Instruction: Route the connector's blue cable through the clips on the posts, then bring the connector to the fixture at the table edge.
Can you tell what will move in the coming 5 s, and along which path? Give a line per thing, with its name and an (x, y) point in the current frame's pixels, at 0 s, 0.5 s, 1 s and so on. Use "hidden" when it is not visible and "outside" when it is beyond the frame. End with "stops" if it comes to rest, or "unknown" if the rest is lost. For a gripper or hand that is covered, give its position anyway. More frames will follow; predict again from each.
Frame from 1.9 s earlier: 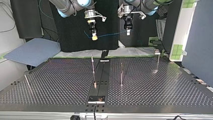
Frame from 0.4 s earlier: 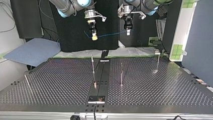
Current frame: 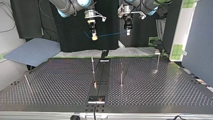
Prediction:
blue cable with connector: (108, 34) (108, 34) (108, 34) (108, 34) (108, 34) (108, 34) (108, 34) (108, 34) (108, 34) (108, 31) (108, 29)
robot's right gripper: (95, 38) (95, 38) (95, 38) (95, 38) (95, 38) (95, 38) (95, 38) (95, 38) (95, 38) (95, 35) (94, 31)

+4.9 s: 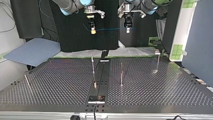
blue cable with connector: (108, 29) (109, 28) (110, 32) (109, 37) (108, 41) (108, 46) (107, 50) (107, 54) (105, 57) (104, 60) (104, 62)
robot's left gripper: (128, 32) (130, 31) (132, 36) (134, 41) (138, 43) (135, 50) (136, 54) (137, 58) (135, 62) (135, 66) (133, 69)
robot's right gripper: (94, 31) (94, 31) (95, 36) (92, 39) (90, 45) (88, 48) (89, 52) (86, 57) (83, 60) (81, 61) (80, 63)

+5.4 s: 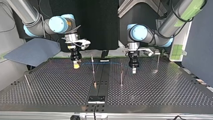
blue cable with connector: (103, 63) (103, 64) (103, 64) (102, 66) (100, 68) (100, 68) (100, 67) (100, 66) stops
robot's left gripper: (134, 73) (134, 73) (134, 74) (135, 76) (135, 76) (134, 76) (133, 76) (134, 70) (128, 61) (123, 58) (125, 57)
robot's right gripper: (78, 65) (78, 65) (78, 66) (75, 69) (71, 70) (71, 70) (72, 69) (73, 68) (74, 68) stops

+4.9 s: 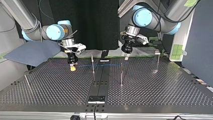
robot's left gripper: (125, 57) (128, 58) (128, 59) (127, 59) (127, 59) (125, 59) (118, 58) (111, 58) (104, 56) (105, 61) (109, 58)

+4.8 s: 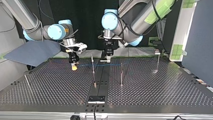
blue cable with connector: (101, 65) (101, 65) (102, 65) (102, 65) (102, 65) (102, 65) (102, 65) (103, 64) (100, 61) (99, 58) (99, 55)
robot's left gripper: (108, 60) (112, 57) (106, 59) (110, 63) (111, 66) (114, 69) (112, 69) (114, 69) (110, 65) (108, 62) (104, 57)
robot's right gripper: (76, 67) (77, 67) (77, 66) (77, 66) (78, 66) (78, 66) (78, 66) (78, 66) (76, 64) (76, 58) (76, 54)

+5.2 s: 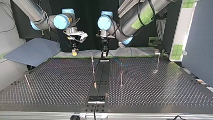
blue cable with connector: (99, 53) (99, 52) (99, 51) (98, 52) (97, 52) (96, 53) (95, 54) (95, 54) (94, 55) stops
robot's left gripper: (105, 56) (105, 53) (105, 52) (106, 52) (106, 52) (105, 52) (103, 54) (103, 55) (102, 55) (102, 57) (103, 60)
robot's right gripper: (76, 53) (76, 50) (76, 49) (74, 50) (72, 51) (70, 52) (68, 53) (68, 54) (67, 55) stops

